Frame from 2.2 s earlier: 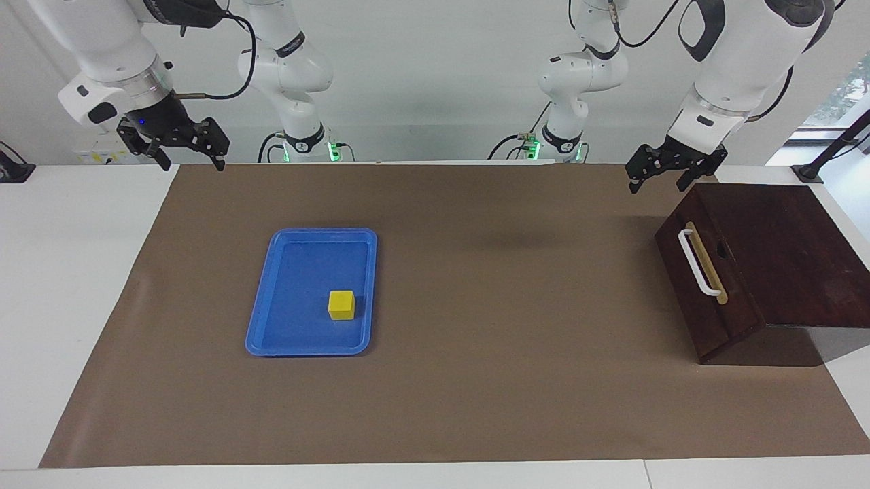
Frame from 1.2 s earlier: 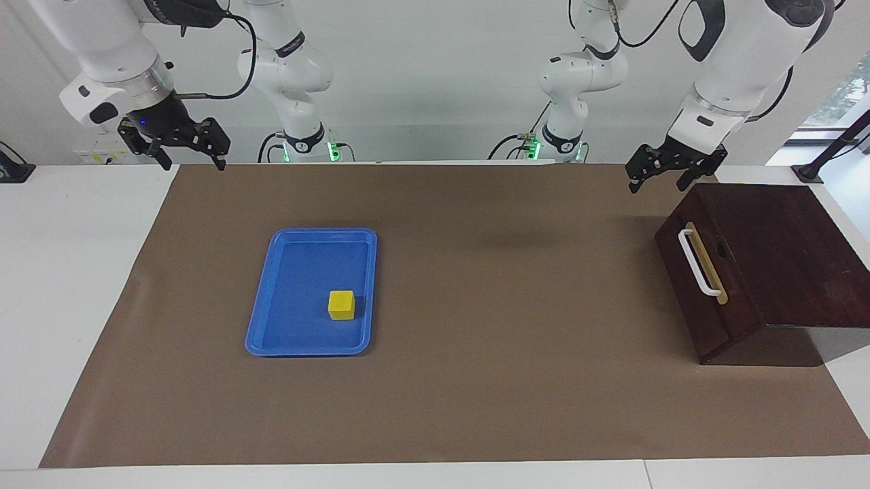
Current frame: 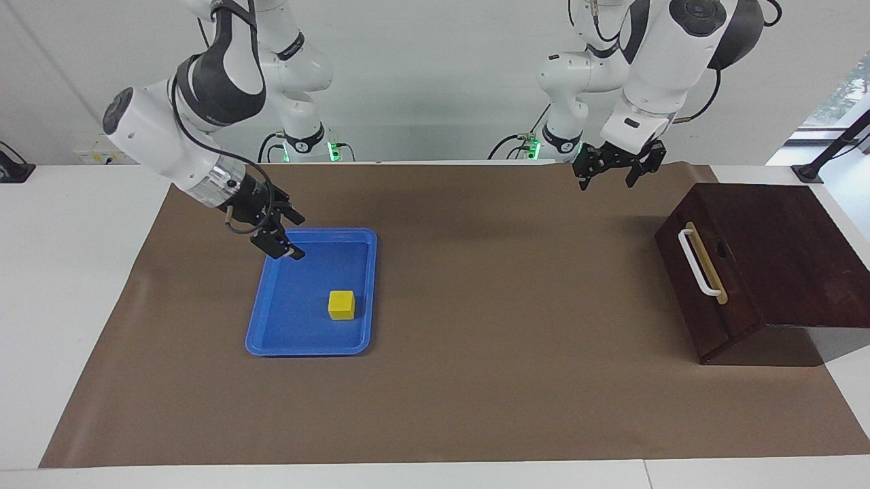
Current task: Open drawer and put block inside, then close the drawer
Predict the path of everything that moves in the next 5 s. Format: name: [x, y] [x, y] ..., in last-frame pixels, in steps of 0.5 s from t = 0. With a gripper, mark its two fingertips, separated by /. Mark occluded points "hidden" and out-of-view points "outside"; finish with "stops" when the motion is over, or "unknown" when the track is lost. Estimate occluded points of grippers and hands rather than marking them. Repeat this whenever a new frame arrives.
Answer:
yellow block: [341, 304] [341, 304] [341, 304] [341, 304] [341, 304] [341, 304] [341, 304] [343, 304] [345, 298] [344, 274] [347, 245]
wooden drawer with white handle: [744, 266] [744, 266] [744, 266] [744, 266] [744, 266] [744, 266] [735, 266] [711, 265] [695, 265] stops
robot's left gripper: [585, 187]/[628, 184] [595, 213]/[638, 207] [616, 245]/[659, 237] [639, 260]/[683, 249] [657, 273]/[700, 264] [658, 279]/[701, 269] [652, 279]/[695, 271] [617, 278]/[660, 272] [602, 274]/[644, 270] [598, 269]/[640, 265] [588, 252]/[631, 246]
robot's right gripper: [302, 223]/[302, 255] [323, 247]/[317, 284] [327, 271]/[323, 306] [327, 283]/[322, 318] [333, 285]/[330, 320] [335, 285]/[333, 319] [335, 285]/[333, 319] [343, 292]/[342, 312] [344, 291]/[344, 311] [341, 265]/[344, 286] [349, 222]/[350, 244]

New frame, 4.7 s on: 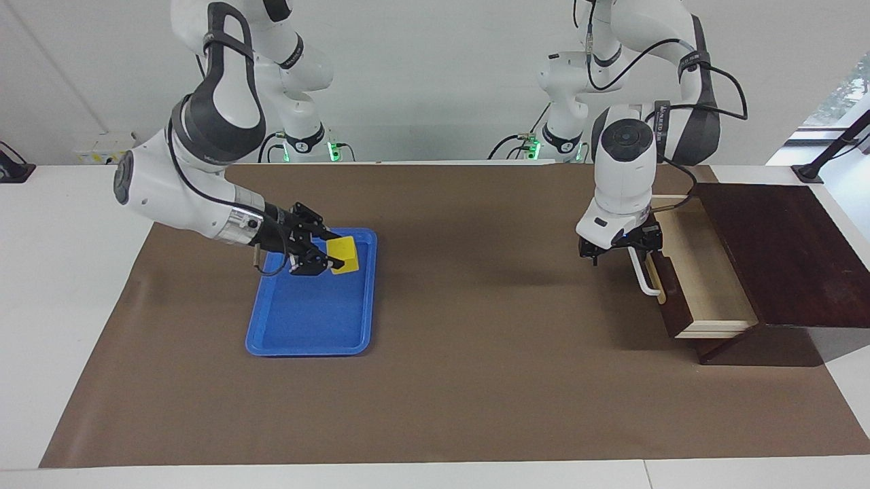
yellow block: [343, 255] [350, 237] [432, 233] [474, 239] [495, 242] stops
robot's left gripper: [597, 263]/[641, 258] [586, 241]/[626, 228] [566, 240]/[577, 208] [551, 235]/[539, 199] [528, 231]/[517, 197] [525, 246]/[513, 211] [519, 246]/[508, 211] [512, 245]/[502, 210] [508, 247]/[500, 218] [507, 246]/[501, 226] [507, 246]/[501, 226]
robot's right gripper: [339, 242]/[342, 264] [365, 216]/[368, 239] [433, 218]/[437, 239] [480, 229]/[483, 249] [492, 229]/[496, 249] [493, 221]/[498, 242] stops

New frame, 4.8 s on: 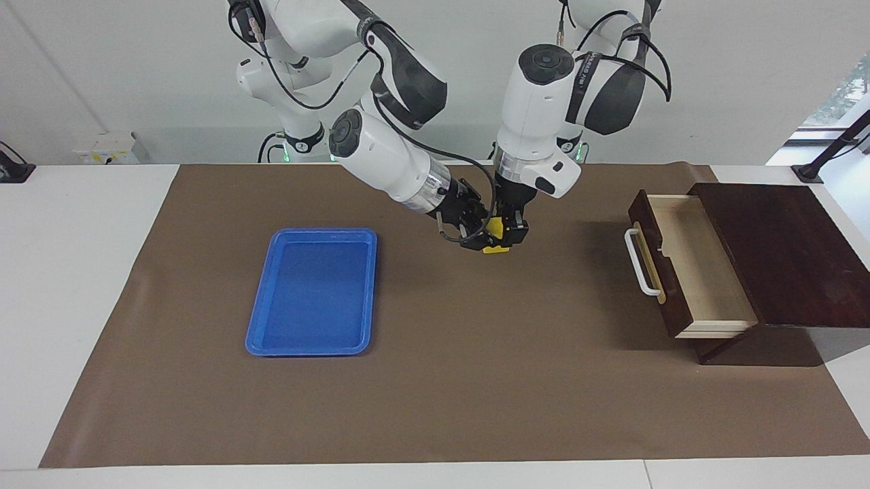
yellow block: [496, 235] [496, 237] [501, 240] [545, 245] [627, 250] [676, 255] [698, 267] [689, 270] stops
robot's left gripper: [507, 246]/[501, 226] [507, 246]/[501, 226] [508, 250]/[502, 230] [543, 256]/[537, 235] [658, 261]/[650, 239] [719, 262]/[710, 240] [715, 281]/[706, 260] [697, 282]/[690, 261] [697, 280]/[687, 253] [691, 268]/[680, 232] [641, 272]/[632, 236]
robot's right gripper: [492, 221]/[496, 242] [491, 220]/[495, 244] [485, 213]/[490, 251] [420, 217]/[417, 260] [305, 220]/[302, 260] [219, 209]/[249, 228] [174, 189]/[225, 190] [182, 163]/[232, 161] [184, 184]/[232, 183] [178, 185]/[227, 184] [176, 188]/[225, 188]

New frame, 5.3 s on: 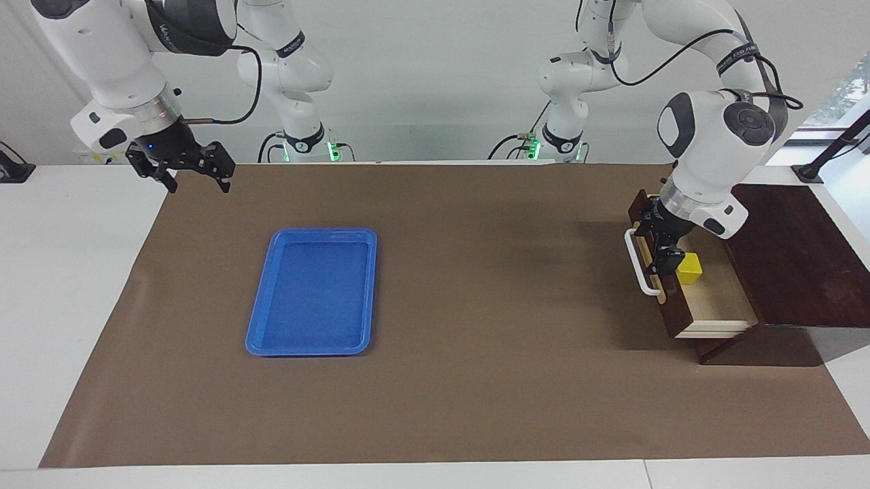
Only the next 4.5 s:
yellow block: [688, 269] [700, 269] [720, 269] hidden hidden hidden hidden hidden hidden hidden
wooden drawer with white handle: [693, 265] [705, 265] [724, 265] [741, 266] stops
robot's left gripper: [651, 272]/[640, 237] [677, 271]/[664, 237] [705, 269]/[691, 235] [721, 265]/[709, 231] [721, 264]/[710, 231] [681, 251]/[682, 218] [638, 212]/[671, 194] [641, 189]/[686, 185] [630, 185]/[674, 184] [623, 182]/[667, 182]

